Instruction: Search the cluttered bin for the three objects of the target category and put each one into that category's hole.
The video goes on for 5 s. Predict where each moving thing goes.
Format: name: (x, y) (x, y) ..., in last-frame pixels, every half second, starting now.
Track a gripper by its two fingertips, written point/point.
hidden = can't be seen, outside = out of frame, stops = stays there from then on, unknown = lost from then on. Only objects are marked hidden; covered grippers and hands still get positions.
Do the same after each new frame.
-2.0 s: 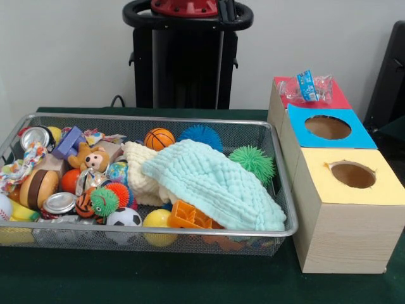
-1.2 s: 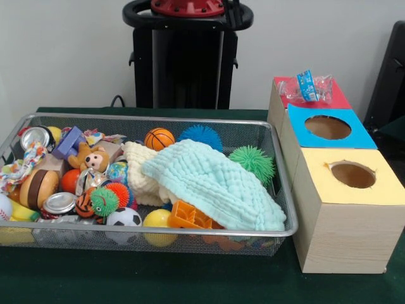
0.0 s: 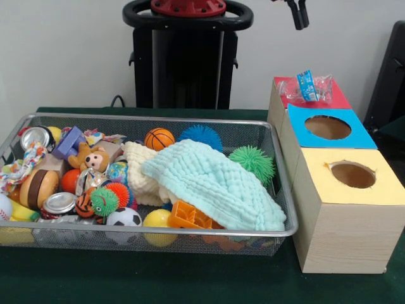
gripper: (303, 26)/(303, 26) (298, 31)/(298, 31) (292, 37)/(292, 37) (292, 41)/(292, 41) (307, 43)/(307, 43) (309, 45)/(309, 45) (301, 51)/(301, 51) (291, 57)/(291, 57) (293, 59)/(293, 59) (295, 59)/(295, 59) (302, 57)/(288, 60)

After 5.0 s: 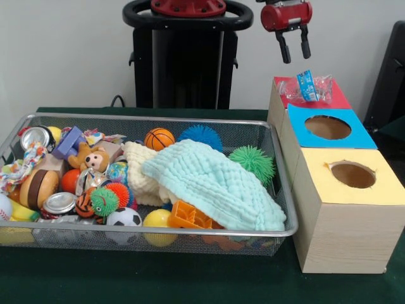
gripper: (302, 57)/(288, 60) (301, 58)/(287, 62) (304, 64)/(291, 68) (311, 65)/(298, 69) (308, 67)/(295, 70) (305, 67)/(292, 70) (307, 66)/(294, 68) (310, 67)/(296, 69) (307, 72)/(293, 74) (307, 77)/(293, 78) (305, 78)/(291, 79)

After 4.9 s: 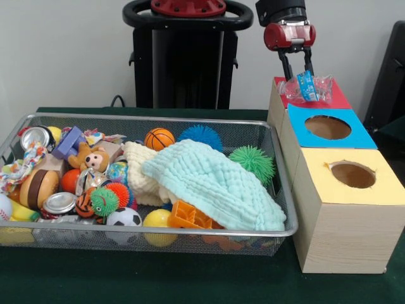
gripper: (305, 78)/(291, 79) (305, 78)/(291, 79) (302, 77)/(287, 77) (298, 74)/(283, 73) (295, 68)/(279, 65) (291, 63)/(274, 58) (293, 63)/(277, 59) (300, 69)/(283, 65) (301, 76)/(284, 74) (305, 79)/(289, 77) (307, 80)/(290, 78)

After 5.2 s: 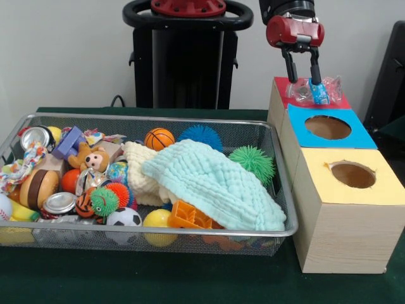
gripper: (310, 81)/(293, 79) (316, 83)/(300, 81) (312, 86)/(312, 86) (311, 89)/(311, 89) (312, 85)/(312, 85) (322, 71)/(322, 71) (320, 69)/(320, 69) (297, 75)/(297, 75) (296, 59)/(296, 59) (295, 67)/(295, 67) (280, 78)/(280, 78)

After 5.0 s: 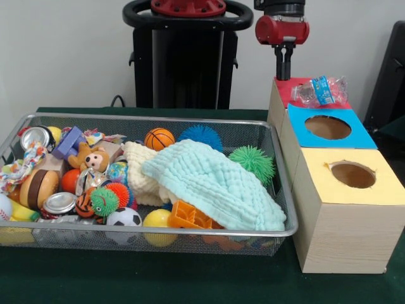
gripper: (281, 78)/(281, 78) (280, 81)/(280, 81) (288, 77)/(288, 77) (288, 76)/(288, 76) (291, 76)/(291, 76) (295, 76)/(295, 76) (298, 75)/(298, 75) (308, 72)/(308, 72) stops

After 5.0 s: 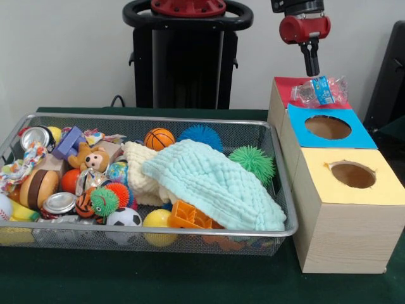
gripper: (311, 74)/(311, 74) (312, 74)/(312, 74) (313, 78)/(313, 78) (313, 86)/(313, 86) (314, 85)/(314, 85) (313, 86)/(313, 86) (308, 86)/(308, 86) (313, 84)/(313, 84) (322, 82)/(322, 82) (320, 84)/(320, 84) (320, 86)/(320, 86)

